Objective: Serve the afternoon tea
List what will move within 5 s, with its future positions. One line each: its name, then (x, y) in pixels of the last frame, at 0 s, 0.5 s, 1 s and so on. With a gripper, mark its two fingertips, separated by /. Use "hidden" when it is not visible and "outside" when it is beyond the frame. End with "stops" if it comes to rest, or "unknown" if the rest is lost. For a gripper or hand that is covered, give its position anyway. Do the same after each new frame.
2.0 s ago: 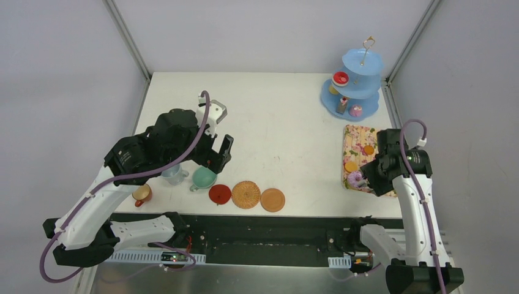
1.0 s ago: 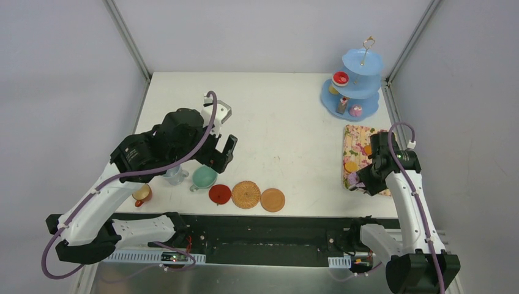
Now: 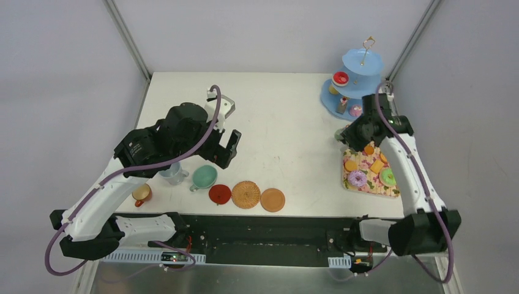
small green cake: (341, 135) (321, 112) hidden hidden hidden hidden hidden (332, 98) stops
robot's right gripper: (340, 139)/(345, 143) (316, 102)/(320, 105) (319, 95)/(323, 98) (321, 97)/(326, 101) (317, 98)/(325, 104) (311, 100)/(319, 105) (313, 125)/(324, 128) (346, 173)/(357, 179) (348, 176)/(360, 184) (346, 180)/(357, 188) (343, 181)/(354, 189)

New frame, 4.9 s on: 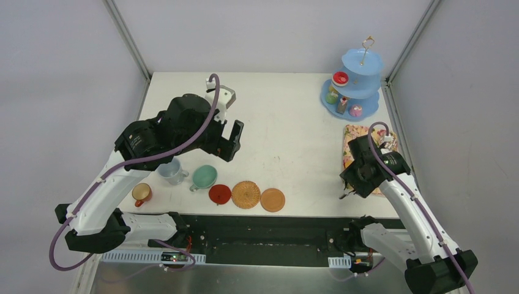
robot's left gripper: (216, 131)/(241, 146) (216, 131)/(241, 146) (217, 130)/(241, 146) (217, 130)/(241, 146) (212, 128)/(237, 144) (207, 126)/(233, 142) stops
robot's right gripper: (343, 181)/(355, 189) (344, 179)/(356, 188) (348, 182)/(355, 187) (356, 150)/(364, 154) (344, 105)/(351, 109) (342, 95)/(349, 98) (345, 92)/(353, 95) (342, 93)/(354, 97) (341, 93)/(353, 98) (336, 92)/(348, 98) (328, 89)/(339, 95)

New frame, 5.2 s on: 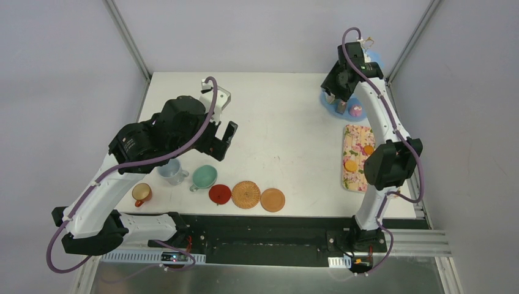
robot's left gripper: (205, 126)/(231, 143) (207, 132)/(232, 150) (209, 139)/(232, 158) (205, 140)/(228, 159) (204, 138)/(227, 158) (205, 138)/(228, 158) (206, 139)/(229, 158) (207, 137)/(230, 156) (210, 132)/(234, 151) stops
robot's right gripper: (325, 89)/(336, 95) (352, 127)/(365, 134) (361, 147)/(371, 156) (363, 133)/(371, 144) (363, 133)/(370, 144) (361, 136)/(369, 146) (362, 142)/(367, 148) (364, 137)/(370, 143) (353, 105)/(359, 110) (348, 95)/(355, 99) (352, 92)/(359, 95)

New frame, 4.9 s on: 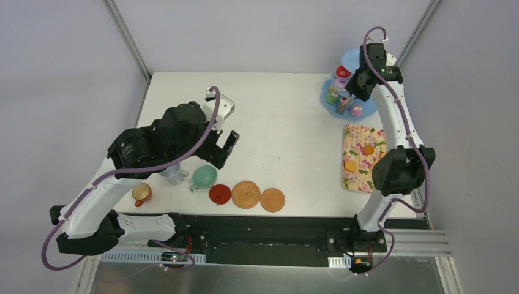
red donut: (343, 72) (343, 72) (344, 71) (345, 71) hidden hidden hidden hidden (354, 72) stops
robot's left gripper: (208, 131)/(232, 150) (208, 131)/(232, 150) (207, 130)/(231, 149) (207, 130)/(231, 149) (207, 131)/(231, 150) (207, 131)/(231, 150) (207, 131)/(231, 150) (207, 131)/(231, 151) (210, 139)/(232, 160) stops
robot's right gripper: (351, 90)/(359, 94) (350, 93)/(360, 98) (346, 94)/(357, 100) (345, 95)/(355, 100) (346, 97)/(357, 102) (342, 95)/(354, 101) (330, 95)/(341, 100) (330, 95)/(342, 101) (365, 153)/(376, 163) (365, 174)/(375, 185) (366, 175)/(376, 188)

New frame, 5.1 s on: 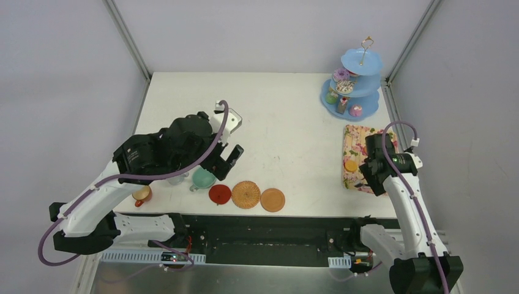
green donut: hidden hidden hidden (379, 135) (365, 92) hidden hidden hidden (362, 85) stops
robot's left gripper: (214, 141)/(236, 163) (224, 139)/(245, 161) (224, 137)/(246, 159) (220, 136)/(242, 157) (217, 133)/(240, 154) (215, 130)/(238, 151) (217, 132)/(241, 155) (216, 131)/(240, 154) (218, 130)/(241, 154) (228, 134)/(249, 157) (225, 134)/(246, 158)
robot's right gripper: (367, 175)/(376, 187) (367, 171)/(376, 184) (368, 175)/(375, 183) (369, 149)/(377, 156) (360, 105)/(368, 108) (362, 93)/(370, 96) (366, 90)/(374, 93) (362, 91)/(372, 95) (364, 95)/(377, 101) (359, 147)/(370, 156) (350, 161)/(358, 172)

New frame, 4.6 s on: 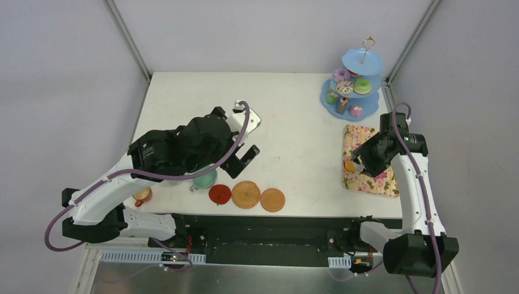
robot's left gripper: (227, 134)/(248, 158) (225, 134)/(246, 158) (225, 133)/(246, 158) (224, 133)/(245, 157) (221, 133)/(242, 157) (221, 132)/(242, 156) (223, 131)/(244, 155) (221, 133)/(245, 155) (215, 133)/(240, 154) stops
robot's right gripper: (353, 159)/(363, 169) (349, 161)/(357, 172) (341, 159)/(349, 168) (336, 160)/(344, 169) (336, 163)/(342, 169) (342, 156)/(348, 161) (371, 84)/(378, 89) (370, 72)/(376, 76) (367, 68)/(373, 73) (366, 70)/(374, 75) (369, 65)/(379, 72)

